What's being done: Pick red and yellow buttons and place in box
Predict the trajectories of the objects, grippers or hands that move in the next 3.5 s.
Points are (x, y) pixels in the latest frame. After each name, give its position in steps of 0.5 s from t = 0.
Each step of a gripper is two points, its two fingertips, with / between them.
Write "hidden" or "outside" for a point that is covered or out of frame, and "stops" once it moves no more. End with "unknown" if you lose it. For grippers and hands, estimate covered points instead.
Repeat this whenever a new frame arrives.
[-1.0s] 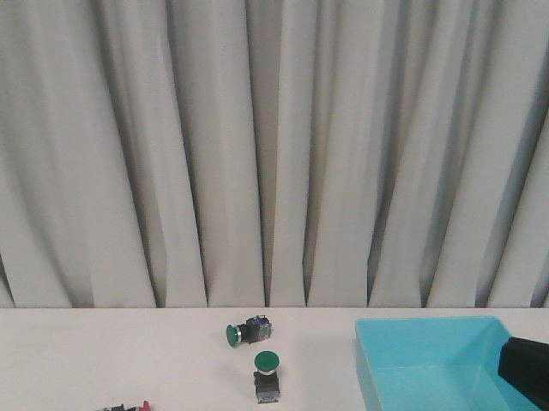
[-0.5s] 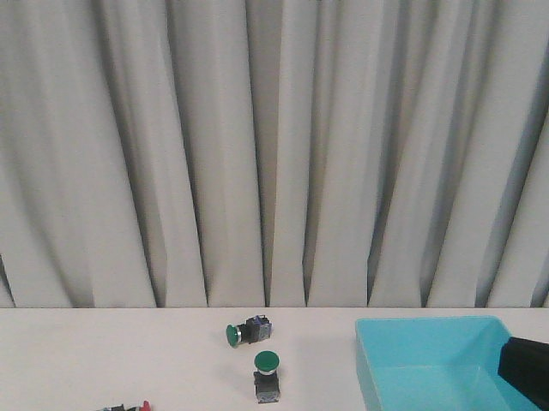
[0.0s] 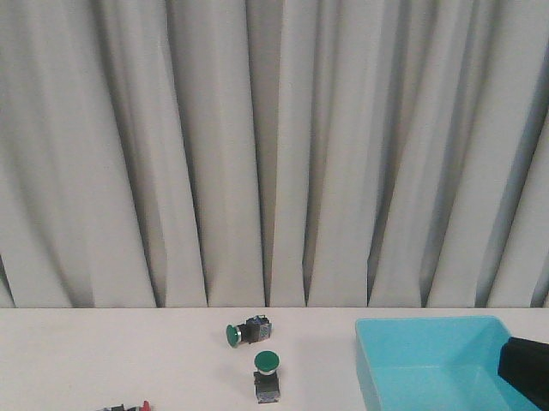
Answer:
robot's right gripper: (504, 361)/(505, 360) (504, 360)/(505, 360) (504, 361)/(505, 360) outside outside stops

